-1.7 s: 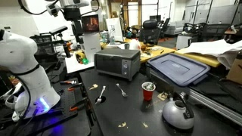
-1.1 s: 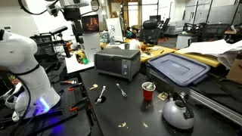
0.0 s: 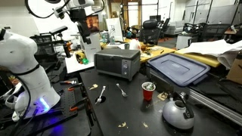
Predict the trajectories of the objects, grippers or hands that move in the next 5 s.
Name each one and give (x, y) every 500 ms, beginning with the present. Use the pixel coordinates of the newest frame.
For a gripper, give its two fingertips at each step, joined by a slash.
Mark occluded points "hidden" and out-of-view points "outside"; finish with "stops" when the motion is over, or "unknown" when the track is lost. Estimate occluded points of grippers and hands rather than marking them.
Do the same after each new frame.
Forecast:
gripper: (90, 43)/(86, 42) (102, 48)/(97, 46) (109, 55)/(104, 51) (112, 63)/(110, 56) (117, 66)/(115, 58) (120, 68)/(118, 60) (120, 68)/(118, 60) (120, 69)/(118, 60) (120, 73)/(121, 64) (123, 74)/(126, 64) (123, 73)/(128, 64)

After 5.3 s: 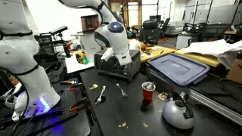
gripper: (122, 74)/(127, 65) (122, 76)/(128, 67) (123, 74)/(130, 65) (122, 72)/(131, 64) (121, 72)/(129, 65) (120, 72)/(130, 66) (119, 75)/(129, 69) (111, 80)/(119, 72) (101, 78)/(108, 69) (100, 72)/(102, 63) (98, 70)/(96, 62)

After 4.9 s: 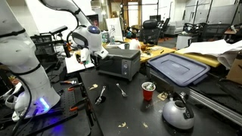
gripper: (98, 70)/(97, 62) (98, 69)/(94, 62) (98, 67)/(95, 60) (96, 65)/(93, 59) (96, 65)/(94, 58) (96, 64)/(96, 57) (95, 64)/(96, 57) (96, 64)/(97, 57) (97, 64)/(98, 60) (98, 64)/(98, 64) (97, 61)/(97, 61)

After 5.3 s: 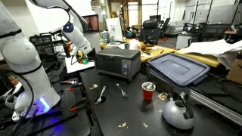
gripper: (96, 60)/(96, 60) (94, 58)/(94, 58) (95, 55)/(95, 55) (96, 55)/(96, 55) (96, 55)/(96, 55) (97, 54)/(97, 54) (97, 54)/(97, 54) (98, 53)/(98, 53) (99, 53)/(99, 53) (99, 58)/(99, 55) (100, 72)/(102, 65)

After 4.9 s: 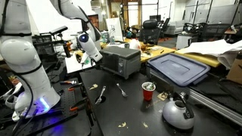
gripper: (100, 70)/(101, 63) (102, 73)/(105, 65) (103, 69)/(107, 61) (104, 64)/(107, 55) (103, 64)/(107, 55) (103, 64)/(107, 55) (104, 64)/(109, 55) (101, 63)/(106, 54) (100, 61)/(106, 51) (99, 61)/(105, 51) (97, 61)/(103, 52)

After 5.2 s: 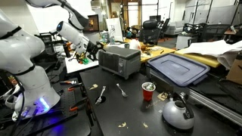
gripper: (99, 61)/(105, 52) (113, 60)/(118, 50) (115, 61)/(120, 52) (115, 63)/(121, 54) (117, 65)/(124, 57) (120, 68)/(127, 61) (120, 69)/(128, 63) (120, 69)/(128, 63) (120, 70)/(128, 63) (118, 70)/(125, 63) (110, 72)/(116, 64)

